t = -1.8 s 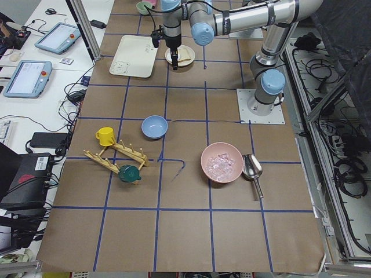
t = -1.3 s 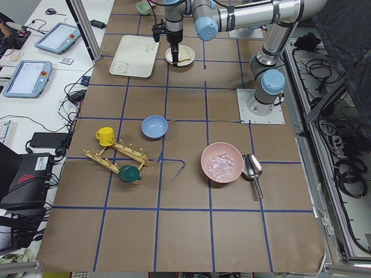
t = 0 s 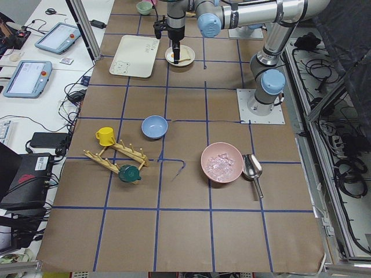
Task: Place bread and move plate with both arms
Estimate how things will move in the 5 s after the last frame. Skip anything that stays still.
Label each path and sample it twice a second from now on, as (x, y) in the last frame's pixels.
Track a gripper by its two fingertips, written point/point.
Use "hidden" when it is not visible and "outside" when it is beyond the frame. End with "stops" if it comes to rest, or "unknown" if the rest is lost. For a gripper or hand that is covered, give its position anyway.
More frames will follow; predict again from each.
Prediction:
robot's right gripper: outside outside outside outside outside (184, 8)/(185, 1) (187, 12)/(188, 6) (187, 13)/(188, 9) (188, 13)/(188, 10) (188, 10)/(189, 10) (189, 3)/(189, 3)

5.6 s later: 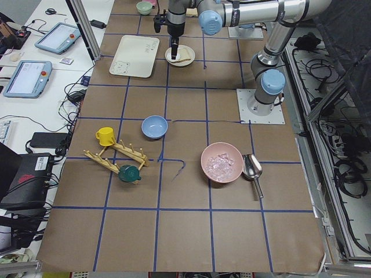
plain bread slice: hidden hidden hidden (174, 40) (177, 48) (179, 54) stops
robot's left gripper: (174, 60)/(174, 48) (174, 60)/(174, 48) (175, 61)/(175, 48) (175, 61)/(175, 49) (175, 63)/(175, 51) (174, 63)/(174, 51) (174, 65)/(174, 52) (171, 70)/(170, 57) (166, 71)/(166, 60) (167, 72)/(168, 65) (168, 71)/(170, 63)
robot's right gripper: outside (181, 12)/(181, 12) (174, 30)/(174, 30) (173, 35)/(173, 35) (178, 43)/(178, 43) (180, 49)/(180, 44) (174, 25)/(175, 17) outside outside stops

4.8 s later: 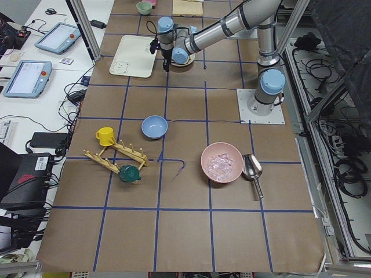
round cream plate: (180, 56) (180, 56) (180, 56) (180, 56) (179, 55) (174, 50) (169, 44) (161, 43) (151, 45) (140, 47) (139, 50)
plain bread slice: (180, 54) hidden hidden hidden hidden hidden (167, 40) hidden hidden hidden hidden
robot's left gripper: (167, 72)/(169, 64) (169, 71)/(172, 63) (171, 72)/(174, 64) (174, 72)/(176, 67) (174, 67)/(174, 66) (171, 63)/(171, 63) (166, 59)/(166, 58) (157, 52)/(157, 51) (142, 53)/(142, 52) (132, 57)/(132, 56) (133, 59)/(133, 58)

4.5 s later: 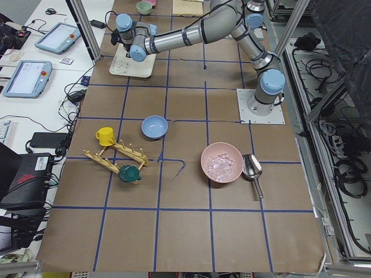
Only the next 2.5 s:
robot's left gripper: (132, 57)/(132, 56) (133, 59)/(133, 58) (132, 59)/(133, 48) (130, 60)/(131, 47) (143, 61)/(143, 48) (163, 64)/(162, 52)

